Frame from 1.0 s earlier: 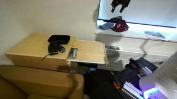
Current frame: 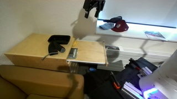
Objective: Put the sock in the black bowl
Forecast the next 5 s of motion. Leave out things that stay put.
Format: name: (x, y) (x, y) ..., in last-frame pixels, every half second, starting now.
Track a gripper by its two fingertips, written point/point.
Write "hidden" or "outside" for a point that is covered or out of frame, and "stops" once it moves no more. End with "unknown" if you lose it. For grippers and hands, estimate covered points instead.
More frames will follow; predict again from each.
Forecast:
dark sock with gray toe: (55, 48) (55, 48) (55, 48) (55, 48) (55, 48) (55, 48) (55, 48) (55, 48) (56, 45) (57, 39) (57, 34)
gripper: (95, 16)/(87, 17) (87, 38)/(79, 41) (67, 43)/(57, 48) (65, 44)/(55, 49) (64, 47)/(54, 50) (63, 47)/(54, 51) (66, 48)/(57, 51) (63, 50)/(59, 51) (61, 49)/(60, 50) (63, 35)/(62, 35) (55, 18)/(54, 18)

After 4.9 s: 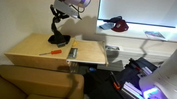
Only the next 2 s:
dark sock with gray toe: (58, 34) (53, 33) (62, 34) (60, 36) (60, 40)
gripper: (57, 20)/(56, 20) (58, 18)/(57, 17) (63, 21)/(62, 21) (62, 27)/(61, 27) (65, 37)/(62, 37)

